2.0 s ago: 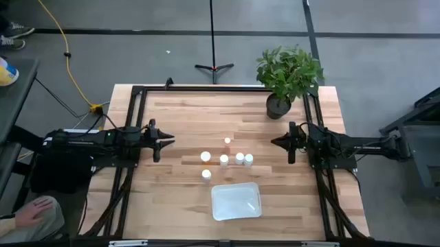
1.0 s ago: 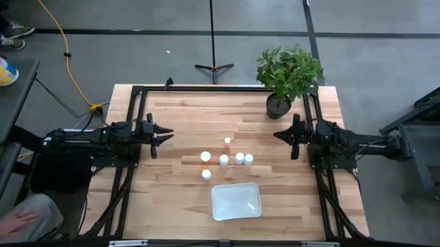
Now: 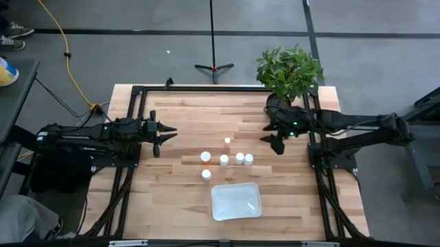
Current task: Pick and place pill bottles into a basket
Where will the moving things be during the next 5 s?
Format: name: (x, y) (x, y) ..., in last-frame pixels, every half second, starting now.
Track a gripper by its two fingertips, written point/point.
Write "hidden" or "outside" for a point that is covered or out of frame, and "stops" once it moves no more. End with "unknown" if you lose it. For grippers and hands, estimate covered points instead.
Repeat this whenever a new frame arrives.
robot's right gripper: (259, 139)/(262, 130) (252, 154)/(255, 144) (248, 163)/(251, 153) (247, 162)/(251, 152) (245, 162)/(249, 152) (245, 161)/(249, 152) (245, 164)/(250, 154) (246, 163)/(249, 157) (245, 161)/(248, 156) (237, 165)/(240, 159) (239, 190)/(242, 183)

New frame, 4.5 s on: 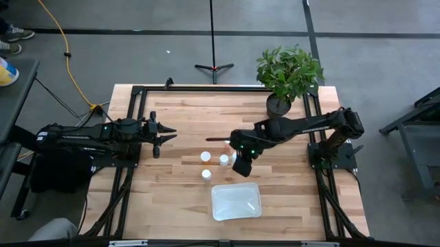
robot's right gripper: (237, 165)/(240, 159) (239, 190)/(242, 183) (243, 202)/(247, 196) (243, 193)/(247, 187) (243, 195)/(248, 189) (241, 196)/(245, 190) (238, 199)/(245, 191) (232, 200)/(239, 190) (228, 169)/(234, 159) (237, 157)/(244, 146) (235, 159)/(243, 147)

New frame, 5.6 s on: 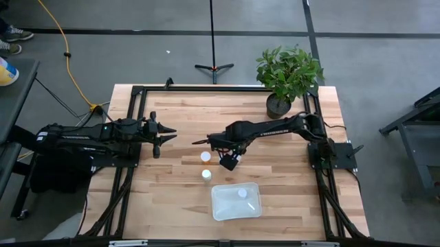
robot's right gripper: (234, 159)/(241, 147) (232, 161)/(240, 150) (232, 163)/(240, 152) (233, 161)/(239, 154) (234, 160)/(238, 155) (236, 159)/(239, 154) (233, 169)/(236, 163) (244, 200)/(247, 194) (249, 208)/(253, 203) (248, 210)/(252, 205) (245, 213)/(253, 202)

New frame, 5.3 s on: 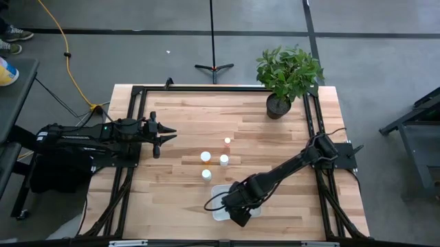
robot's right gripper: (245, 214)/(253, 203) (236, 191)/(244, 179) (225, 165)/(234, 155) (223, 161)/(231, 152) (219, 161)/(227, 152) (218, 164)/(226, 155) (219, 165)/(226, 158) (221, 165)/(225, 161) (222, 167)/(226, 163) (222, 161)/(226, 156) (229, 185)/(232, 178)

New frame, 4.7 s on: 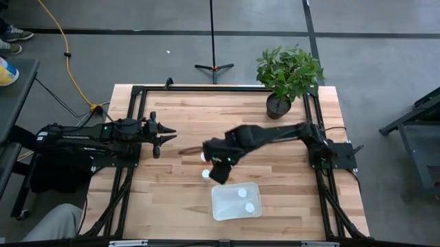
robot's right gripper: (222, 168)/(225, 161) (234, 192)/(238, 186) (232, 200)/(235, 194) (234, 199)/(237, 193) (231, 195)/(235, 189) (232, 196)/(235, 190) (232, 196)/(236, 190) (232, 199)/(236, 193) (233, 201)/(236, 195) (231, 205)/(237, 194) (224, 200)/(230, 189)

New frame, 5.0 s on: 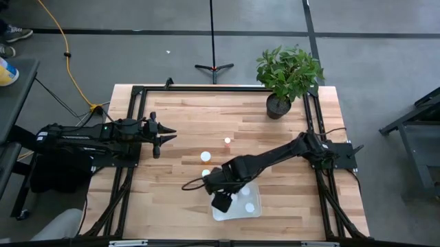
robot's right gripper: (224, 200)/(230, 189) (218, 163)/(226, 152) (224, 149)/(232, 140) (223, 145)/(231, 136) (222, 144)/(229, 136) (222, 143)/(230, 135) (221, 147)/(228, 139) (222, 147)/(229, 139) (224, 146)/(227, 142) (226, 147)/(228, 144) (225, 149)/(227, 146)

